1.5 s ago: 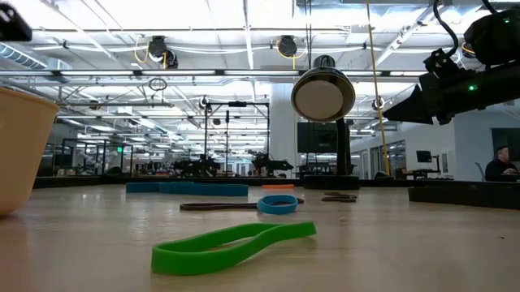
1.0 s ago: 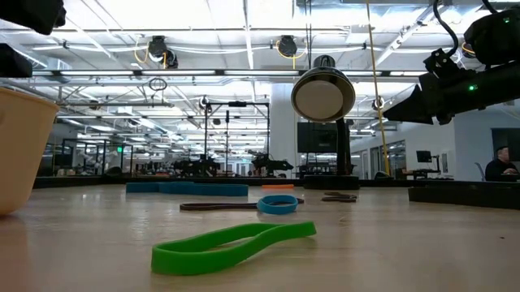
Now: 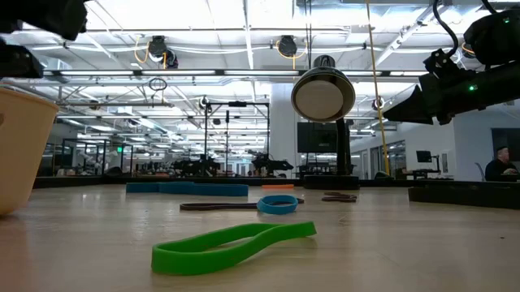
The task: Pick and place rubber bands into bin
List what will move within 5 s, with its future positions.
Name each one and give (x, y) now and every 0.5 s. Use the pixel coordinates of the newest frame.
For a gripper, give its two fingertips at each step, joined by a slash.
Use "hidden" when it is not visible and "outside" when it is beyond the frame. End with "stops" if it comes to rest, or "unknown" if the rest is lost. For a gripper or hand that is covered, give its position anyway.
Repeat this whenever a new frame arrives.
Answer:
dark blue rubber band: (159, 187) (159, 187) (159, 187) (159, 187) (159, 187) (159, 187) (153, 174) (144, 151) (153, 60) hidden (2, 62)
robot's left gripper: outside (94, 76)/(91, 49) (151, 110)/(160, 102) (152, 155)/(162, 156) (145, 181)/(151, 184) (145, 190)/(147, 191) (144, 184)/(144, 184) (144, 122)/(144, 122) (150, 16)/(150, 15) outside outside

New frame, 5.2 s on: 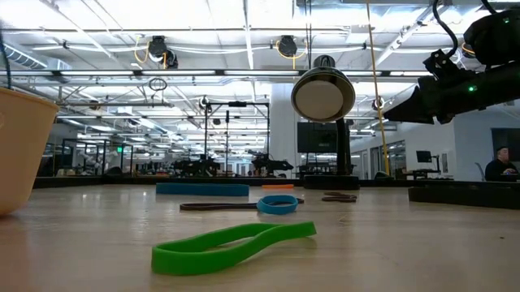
dark blue rubber band: (2, 62) hidden hidden hidden hidden (1, 119) hidden hidden hidden hidden hidden
robot's left gripper: outside outside outside outside outside outside outside (74, 56)/(66, 19) (153, 31)/outside (192, 100)/(192, 91) (232, 115)/(233, 110)

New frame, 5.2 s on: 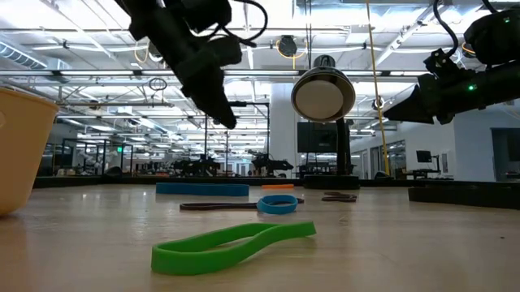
dark blue rubber band: (202, 189) (202, 189) (202, 188) (202, 187) (201, 186) (210, 67) (107, 4) (8, 10) hidden hidden hidden
robot's left gripper: (234, 127)/(235, 124) (235, 155)/(234, 157) (228, 186)/(225, 193) (226, 192)/(225, 194) (221, 179)/(221, 179) (210, 37)/(210, 36) outside outside outside outside outside

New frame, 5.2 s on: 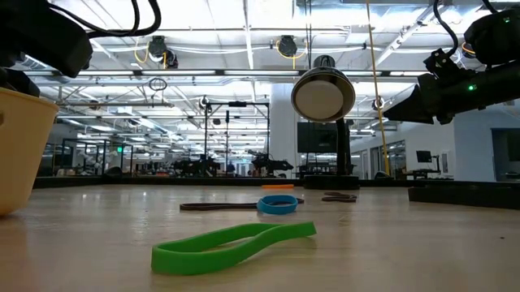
thin brown rubber band: (241, 205) (241, 205) (241, 205) (241, 205) (241, 205) (241, 205) (241, 205) (241, 205) (242, 205) (233, 184) (223, 75)
robot's left gripper: outside outside (129, 33)/outside (201, 35)/(202, 11) (217, 81)/(214, 68) (234, 144)/(230, 139) (227, 188)/(218, 190) (222, 209)/(216, 215) (219, 213)/(218, 214) (206, 195)/(206, 195) (207, 54)/(207, 54)

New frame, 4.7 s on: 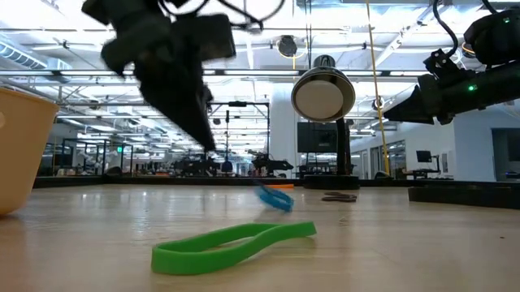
thin brown rubber band: (227, 170) (219, 12) hidden hidden hidden hidden hidden hidden hidden hidden hidden
robot's left gripper: (213, 147)/(213, 147) outside outside outside outside outside outside outside (224, 46)/(220, 25) (273, 129)/(278, 124) (270, 193)/(276, 194)

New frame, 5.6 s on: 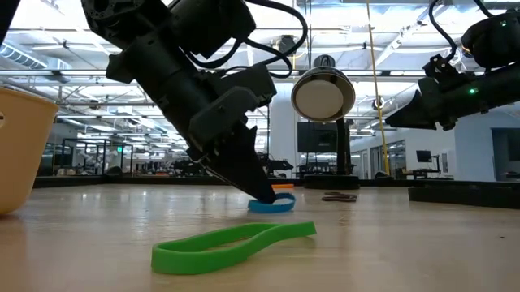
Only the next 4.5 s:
light blue rubber band: (271, 204) (258, 164) (208, 5) hidden hidden hidden hidden hidden hidden hidden
robot's left gripper: (267, 204)/(269, 204) (275, 142)/(275, 142) outside outside outside outside outside outside outside outside

